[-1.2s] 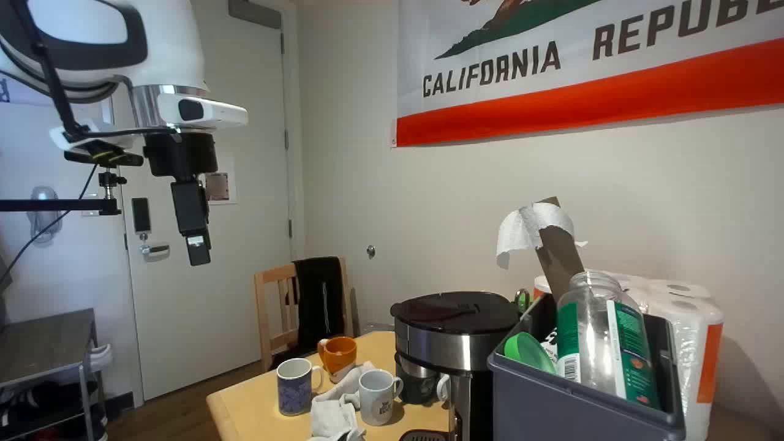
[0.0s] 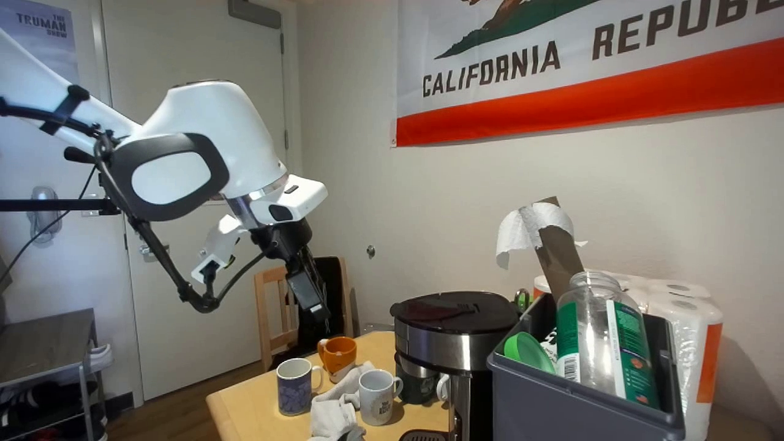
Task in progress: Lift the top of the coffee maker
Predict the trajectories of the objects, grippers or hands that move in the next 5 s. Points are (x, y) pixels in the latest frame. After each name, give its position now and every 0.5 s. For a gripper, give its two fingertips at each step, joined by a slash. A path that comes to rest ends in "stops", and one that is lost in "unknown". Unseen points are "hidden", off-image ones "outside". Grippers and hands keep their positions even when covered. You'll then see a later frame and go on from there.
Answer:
gripper: (326, 315)/(318, 286) (346, 321)/(346, 284) (352, 343)/(365, 297) (360, 331)/(377, 283) (362, 326)/(380, 279) (366, 313)/(382, 267) (383, 311)/(401, 263) (395, 324)/(418, 276) (393, 333)/(419, 285) (392, 315)/(419, 272) (399, 315)/(426, 272)

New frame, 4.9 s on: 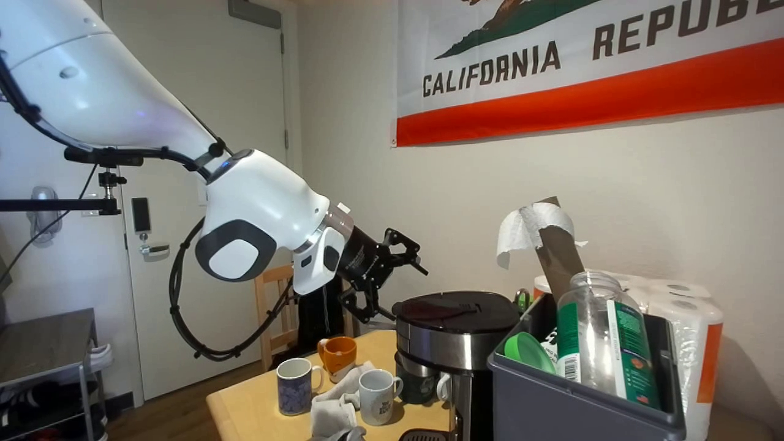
black coffee maker lid: (436, 307) (446, 304) (445, 301) (436, 295) (434, 292) (431, 305) stops
gripper: (395, 316)/(423, 274) (409, 305)/(436, 262) (405, 299)/(431, 257) (398, 283)/(421, 241) (396, 274)/(418, 231) (396, 260)/(417, 217) (391, 262)/(413, 219) (381, 288)/(403, 246) (381, 309)/(402, 266) (390, 304)/(401, 262) (375, 281)/(381, 247)

